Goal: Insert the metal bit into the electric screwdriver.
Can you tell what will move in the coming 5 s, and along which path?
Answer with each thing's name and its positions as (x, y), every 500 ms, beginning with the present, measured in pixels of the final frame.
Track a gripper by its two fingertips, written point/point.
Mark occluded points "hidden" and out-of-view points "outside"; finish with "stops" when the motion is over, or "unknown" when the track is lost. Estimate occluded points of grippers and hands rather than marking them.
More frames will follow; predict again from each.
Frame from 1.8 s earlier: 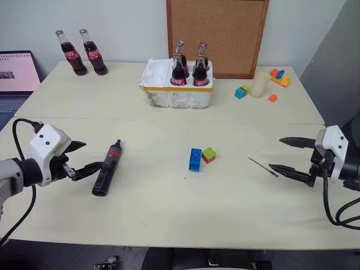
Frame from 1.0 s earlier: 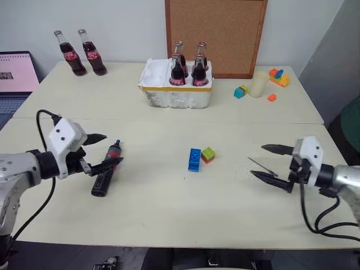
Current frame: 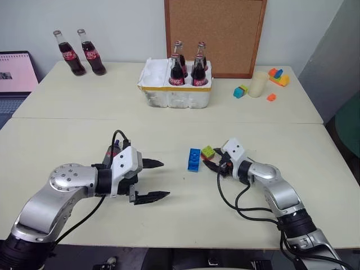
green and red toy block: (208, 154) (234, 142) (289, 141) (299, 140) (302, 141) (303, 141) (303, 141) (303, 141) (303, 141) (304, 142) (306, 142)
blue toy block: (195, 160) (197, 160) hidden (189, 160) (192, 160) (181, 161) (173, 161) (173, 159) (176, 161) (193, 157) (271, 162)
black electric screwdriver: (107, 169) (110, 168) (105, 171) (101, 173) (104, 171) (103, 172) (102, 172) (102, 172) (102, 172) (104, 171) (106, 170)
left gripper: (164, 164)/(170, 192) (182, 158)/(188, 186) (218, 151)/(226, 181) (192, 145)/(200, 173) (160, 152)/(167, 179) (154, 155)/(161, 182) (152, 156)/(157, 183) (154, 156)/(160, 183) (153, 158)/(159, 185) (162, 155)/(168, 183) (212, 154)/(216, 185)
right gripper: (213, 149)/(202, 160) (240, 142)/(229, 147) (294, 141)/(281, 145) (297, 150)/(272, 153) (224, 155)/(207, 171) (196, 154)/(181, 171) (187, 151)/(173, 165) (182, 156)/(175, 162) (183, 155)/(180, 160) (199, 150)/(199, 155) (280, 160)/(278, 165)

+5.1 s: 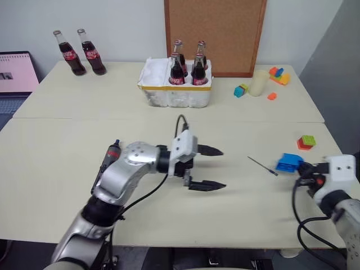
green and red toy block: (307, 142) (302, 141) (298, 139) hidden (305, 142) stops
blue toy block: (289, 163) (292, 163) (296, 163) hidden hidden (302, 165) (302, 165) (302, 165) (302, 165) (302, 165) hidden
black electric screwdriver: (106, 169) (104, 171) (101, 173) (101, 172) (104, 169) (102, 170) (102, 170) (101, 171) (104, 170) (160, 147) (178, 139)
left gripper: (224, 154)/(227, 186) (220, 143)/(226, 173) (216, 133)/(226, 160) (140, 124)/(157, 139) (101, 137)/(119, 148) (108, 143)/(120, 151) (115, 143)/(124, 150) (115, 144)/(122, 150) (115, 141)/(122, 147) (168, 121)/(174, 128) (183, 114)/(189, 120)
right gripper: (299, 163)/(296, 168) (319, 161)/(302, 166) (339, 159)/(308, 165) (237, 142)/(226, 169) (198, 154)/(197, 186) (180, 156)/(179, 189) (183, 154)/(181, 187) (187, 150)/(184, 183) (191, 147)/(188, 180) (212, 139)/(204, 171) (227, 134)/(217, 165)

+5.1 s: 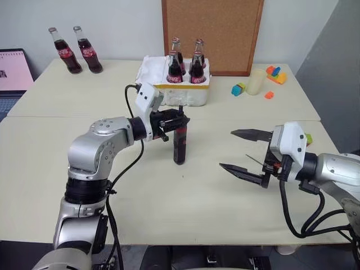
green and red toy block: (304, 141) (305, 142) (308, 144) (308, 144) (308, 144) (310, 145) (309, 144) (308, 143) hidden hidden hidden
black electric screwdriver: (180, 138) (184, 146) (182, 128) (177, 131) (179, 132) (182, 133) (182, 133) (182, 132) (182, 131) (191, 136) (200, 146)
thin metal bit: (261, 165) (262, 165) (264, 167) (264, 167) (264, 167) (267, 167) (265, 167) (256, 152) (235, 116) (213, 85) (215, 82)
left gripper: (184, 113)/(190, 119) (186, 121)/(194, 130) (182, 105)/(192, 113) (177, 110)/(186, 116) (180, 111)/(190, 119) (184, 112)/(193, 120) (184, 112)/(193, 120) (185, 110)/(194, 118) (187, 108)/(195, 116) (195, 111)/(203, 120) (205, 123)/(212, 133)
right gripper: (230, 133)/(219, 164) (232, 134)/(222, 166) (233, 133)/(224, 165) (229, 134)/(220, 166) (260, 141)/(247, 160) (265, 156)/(258, 171) (265, 161)/(260, 168) (255, 148)/(252, 152) (235, 114)/(233, 117) (212, 83)/(210, 86) (215, 79)/(213, 83)

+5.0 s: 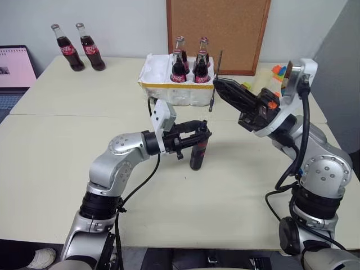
thin metal bit: (215, 82) (209, 89) (204, 94) (205, 99) (203, 102) (197, 104) (196, 106) (198, 109) (198, 111) (196, 112) (197, 115)
left gripper: (205, 123)/(212, 133) (200, 125)/(207, 136) (198, 127)/(205, 139) (199, 127)/(205, 140) stops
right gripper: (215, 79)/(213, 83) (208, 88)/(207, 91) (203, 94)/(202, 97) (204, 98)/(202, 101) (202, 101)/(200, 105) (196, 102)/(194, 105) (195, 104)/(193, 107) (196, 106)/(195, 110) (197, 108)/(196, 112) (195, 111)/(194, 114) (196, 114)/(195, 117)

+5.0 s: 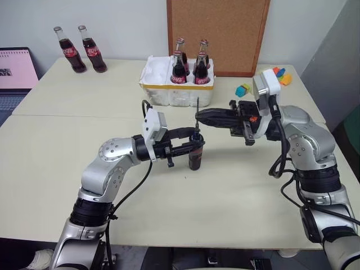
black electric screwdriver: (196, 150) (196, 150) (196, 151) (196, 151) (196, 151) (196, 151) (197, 153) (198, 159) stops
thin metal bit: (197, 115) (193, 114) (199, 114) (200, 113) (198, 118) (197, 118) (199, 111) (202, 109) (203, 115) (201, 122) (198, 125)
left gripper: (199, 129)/(205, 142) (200, 130)/(205, 143) (200, 130)/(206, 143) (200, 130)/(206, 144) (201, 132)/(206, 145) (200, 132)/(206, 146) (200, 132)/(206, 146) (204, 137)/(207, 151) (205, 141)/(208, 155) (204, 143)/(206, 158) (204, 143)/(206, 159)
right gripper: (196, 114)/(195, 117) (193, 115)/(192, 118) (197, 115)/(197, 118) (199, 115)/(198, 118) (197, 118)/(196, 121) (196, 119)/(196, 122) (198, 114)/(197, 117) (200, 112)/(199, 116) (200, 118)/(200, 121) (199, 126)/(198, 129) (196, 128)/(196, 131)

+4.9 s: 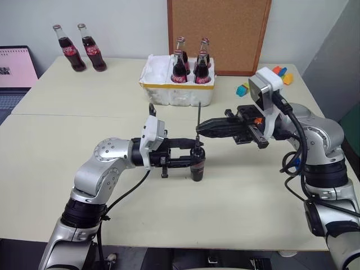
thin metal bit: (199, 124) (198, 126) (197, 128) (199, 127) (199, 127) (198, 128) (199, 129) (199, 129) (196, 127) (196, 127) (195, 132)
right gripper: (196, 128)/(196, 131) (196, 129)/(196, 132) (195, 130)/(195, 134) (197, 129)/(197, 133) (197, 129)/(197, 133) (196, 131)/(196, 134) (196, 131)/(196, 134) (196, 132)/(197, 135) (195, 131)/(195, 135) (195, 133)/(196, 136) (194, 137)/(195, 140)

